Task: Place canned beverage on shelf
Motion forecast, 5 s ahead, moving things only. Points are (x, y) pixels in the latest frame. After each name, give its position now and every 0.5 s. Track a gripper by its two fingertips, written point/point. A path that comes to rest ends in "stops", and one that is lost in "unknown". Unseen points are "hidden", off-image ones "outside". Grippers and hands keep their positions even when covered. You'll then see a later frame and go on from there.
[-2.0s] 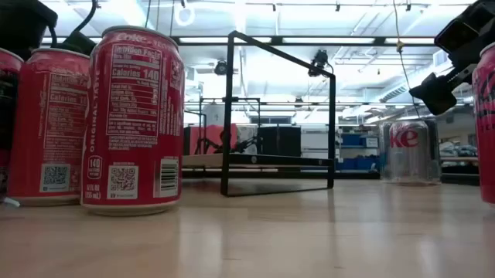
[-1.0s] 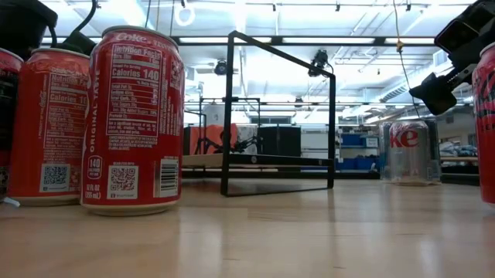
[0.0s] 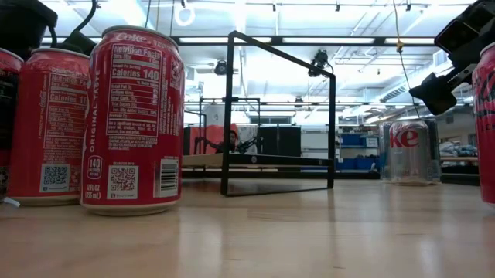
robot's left gripper: (136, 106)/(136, 105) (143, 70)/(143, 68) (143, 63)/(143, 61) (141, 57)/(141, 54) outside outside outside outside outside outside outside
robot's right gripper: (447, 62)/(409, 96) (447, 62)/(409, 96) (446, 62)/(409, 96) (430, 47)/(396, 77) outside/(386, 11) outside/(352, 9) outside outside outside outside outside/(308, 1)

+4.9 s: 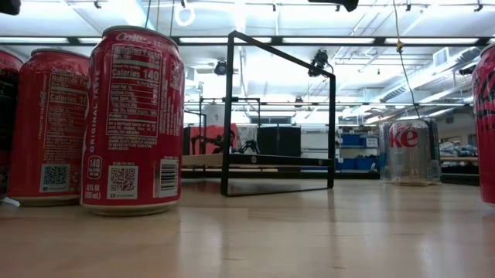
red Coke Zero can: (3, 124) (3, 124) (3, 124) (3, 124) (2, 123) (0, 112) (22, 76) (107, 79) (193, 92) (236, 103) (235, 108)
robot's left gripper: outside outside outside (11, 103)/outside (5, 124)/outside outside (42, 84)/(34, 68) (134, 94)/(143, 79) (215, 101)/(225, 88) (235, 107)/(247, 92) (236, 111)/(247, 100)
robot's right gripper: outside/(308, 1) outside/(308, 1) outside outside outside outside outside outside outside/(324, 8) outside/(326, 6) outside/(326, 2)

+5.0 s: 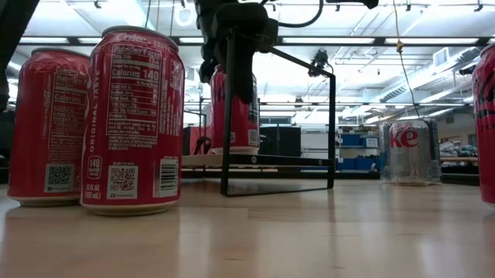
red Coke Zero can: (491, 125) (491, 125) (491, 125) (491, 125) (491, 125) (491, 125) (491, 125) (491, 125) (491, 125) (483, 111) (468, 85)
robot's left gripper: (236, 111)/(247, 100) (234, 110)/(248, 91) (229, 72)/(242, 43) (235, 63)/(253, 36) (243, 18)/outside outside outside outside stops
robot's right gripper: outside/(326, 2) outside/(326, 2) outside outside outside/(417, 9) outside/(462, 54) outside/(473, 72) outside/(479, 82) outside/(470, 90) outside/(480, 116) outside/(479, 122)

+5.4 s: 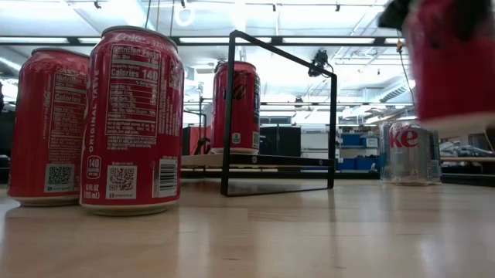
red Coke Zero can: (456, 63) (375, 39) (331, 59) (296, 76) (279, 98) (277, 105) (279, 108) (281, 111) stops
black-framed wooden shelf: (255, 133) (255, 133) (255, 133) (255, 133) (255, 133) (258, 132) (261, 131) (265, 130) stops
robot's left gripper: outside outside outside (191, 0)/outside (184, 1)/outside outside outside stops
robot's right gripper: (456, 33)/(413, 65) (371, 29)/(362, 44) (323, 47)/(319, 58) (290, 62)/(288, 76) (266, 85)/(270, 100) (258, 78)/(263, 96) (261, 86)/(267, 102) (273, 99)/(277, 113) (279, 98)/(283, 114) (287, 82)/(290, 103) (273, 58)/(280, 81)

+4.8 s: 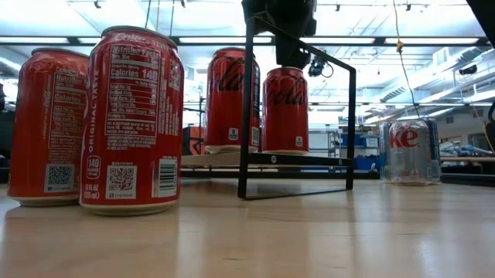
red Coke Zero can: (233, 100) (233, 100) (233, 100) (233, 100) (233, 100) (233, 100) (236, 100) (241, 100) (246, 100) stops
robot's left gripper: outside outside outside outside outside (179, 41)/(184, 17) (176, 88)/(193, 66) (180, 114)/(203, 92) (189, 120)/(211, 100) (181, 87)/(189, 53) (171, 72)/(140, 26)
robot's right gripper: (283, 63)/(287, 87) (260, 66)/(272, 85) (270, 98)/(281, 112) (286, 103)/(294, 116) (297, 98)/(303, 109) (305, 48)/(314, 60) (308, 37)/(317, 51) (308, 37)/(317, 51) (308, 36)/(317, 51) (309, 35)/(317, 50) (304, 30)/(314, 46)

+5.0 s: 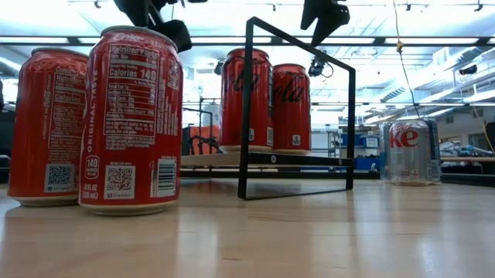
red Coke Zero can: hidden hidden hidden hidden (165, 133) (172, 112) (187, 86) (224, 94) hidden (212, 100) (210, 99)
robot's left gripper: (171, 72)/(140, 26) (177, 80)/(139, 46) (172, 92)/(128, 64) (170, 110)/(127, 91) (175, 113)/(147, 97) (181, 95)/(161, 74) (197, 77)/(183, 58) (227, 83)/(219, 70) (245, 82)/(241, 69) (220, 89)/(199, 77) (222, 90)/(192, 79)
robot's right gripper: (304, 30)/(314, 46) (302, 28)/(313, 44) (303, 26)/(313, 43) (304, 26)/(313, 43) (304, 26)/(313, 43) (306, 28)/(315, 44) (307, 28)/(316, 44) (323, 22)/(330, 38) (326, 20)/(332, 36) (325, 19)/(331, 35) (322, 18)/(328, 34)

